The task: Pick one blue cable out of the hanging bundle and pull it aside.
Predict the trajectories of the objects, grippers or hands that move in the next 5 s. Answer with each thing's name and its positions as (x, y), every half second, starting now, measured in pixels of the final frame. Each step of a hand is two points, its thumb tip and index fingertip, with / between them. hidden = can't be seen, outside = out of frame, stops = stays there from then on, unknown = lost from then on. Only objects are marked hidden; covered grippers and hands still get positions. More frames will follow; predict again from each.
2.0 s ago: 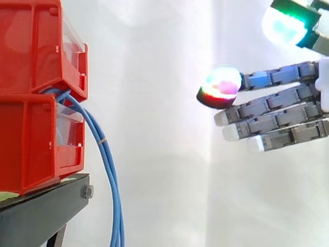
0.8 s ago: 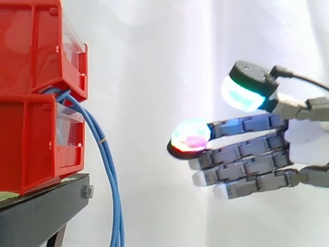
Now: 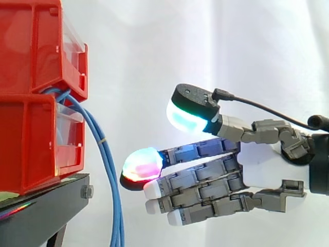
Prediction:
blue cable with yellow band: (111, 159) (111, 159) (111, 159) (107, 159) (107, 159) (117, 158) (124, 157) (131, 154) (138, 151) (141, 151) (141, 154)
plain blue cable: (108, 161) (108, 161) (108, 161) (106, 161) (106, 161) (115, 160) (122, 159) (129, 156) (136, 153) (139, 154) (139, 156)
plain blue cable: (105, 158) (105, 158) (105, 158) (102, 158) (102, 158) (111, 158) (118, 156) (126, 153) (134, 150) (137, 151) (138, 153)
five-fingered robot hand with glowing fingertips: (175, 116)/(134, 165) (167, 123)/(126, 173) (154, 145)/(105, 195) (150, 136)/(89, 193) (148, 128)/(80, 190) (150, 124)/(90, 184) (146, 112)/(92, 167) (143, 104)/(95, 155) (140, 95)/(97, 142) (138, 104)/(102, 144) (137, 127)/(107, 157)

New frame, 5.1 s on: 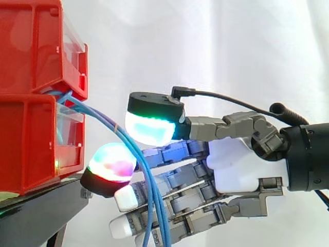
blue cable with yellow band: (141, 154) (156, 146) (167, 132) (175, 122) (173, 121) (172, 122) (172, 123) (172, 123) (174, 124) (177, 126) (181, 127)
plain blue cable: (139, 156) (155, 148) (165, 134) (173, 125) (170, 125) (168, 126) (169, 127) (169, 127) (168, 128) (166, 129) (164, 130)
plain blue cable: (138, 153) (155, 145) (165, 130) (171, 122) (170, 122) (169, 123) (169, 123) (168, 123) (167, 123) stops
five-fingered robot hand with glowing fingertips: (137, 130)/(108, 158) (145, 108)/(119, 140) (150, 99)/(126, 117) (151, 79)/(130, 109) (151, 85)/(132, 109) (151, 89)/(133, 110) (152, 89)/(134, 110) (152, 89)/(135, 110) (155, 92)/(137, 110) (158, 96)/(140, 112) (162, 100)/(142, 113)

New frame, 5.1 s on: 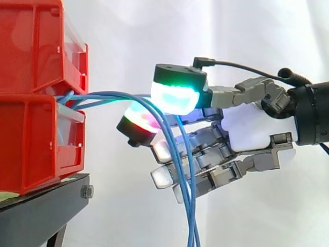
blue cable with yellow band: (181, 127) (182, 130) (183, 129) (186, 126) (193, 124) (193, 128) (192, 129) (192, 130) (194, 131) stops
plain blue cable: (164, 131) (155, 141) (155, 142) (150, 143) (138, 150) (129, 155) stops
plain blue cable: (165, 125) (155, 137) (155, 137) (150, 138) (120, 149) (85, 162) stops
five-fingered robot hand with glowing fingertips: (163, 101)/(143, 113) (172, 105)/(149, 115) (164, 95)/(152, 114) (172, 103)/(156, 113) (176, 106)/(159, 113) (170, 96)/(159, 117) (168, 98)/(159, 119) (168, 98)/(160, 120) (167, 90)/(161, 122) (171, 96)/(161, 122) (172, 103)/(163, 124)

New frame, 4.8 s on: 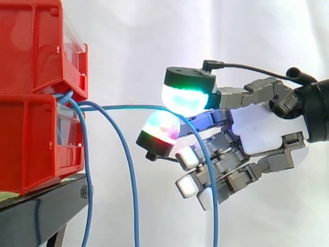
blue cable with yellow band: (195, 132) (196, 133) (198, 130) (200, 126) (202, 122) (204, 120) (205, 118) (205, 119) (207, 122) (209, 126) (211, 128)
five-fingered robot hand with glowing fingertips: (173, 103)/(162, 123) (170, 102)/(164, 126) (172, 99)/(166, 122) (174, 96)/(169, 118) (177, 94)/(171, 114) (181, 92)/(174, 112) (183, 89)/(174, 111) (184, 91)/(175, 113) (184, 96)/(177, 115) (187, 100)/(180, 120) (189, 101)/(183, 124)

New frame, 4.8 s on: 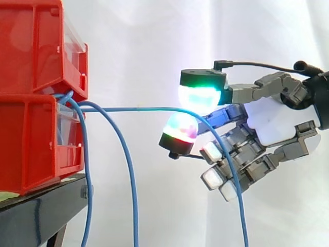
blue cable with yellow band: (210, 128) (211, 128) (212, 127) (215, 124) (216, 125) (218, 127) (217, 130) (216, 133) (215, 137) (207, 148) (199, 159)
five-fingered robot hand with glowing fingertips: (189, 102)/(182, 123) (189, 100)/(185, 125) (189, 98)/(188, 126) (191, 101)/(191, 124) (193, 104)/(191, 126) (195, 108)/(192, 129) (199, 113)/(195, 135) (202, 118)/(197, 140) (204, 123)/(199, 145) (209, 141)/(202, 161) (214, 158)/(206, 177)

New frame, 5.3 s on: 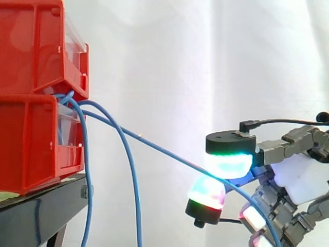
blue cable with yellow band: (194, 166) (193, 170) (198, 173) (198, 172) (203, 173) (203, 164) (203, 158) (203, 159) (205, 158) (216, 147) (217, 144)
five-fingered robot hand with glowing fingertips: (217, 169)/(208, 187) (214, 170)/(203, 190) (213, 169)/(201, 189) (213, 168)/(201, 188) (214, 165)/(204, 188) (210, 159)/(206, 187) (207, 153)/(208, 186) (208, 149)/(208, 191) (211, 143)/(211, 193) (217, 131)/(223, 182) (221, 127)/(225, 177)

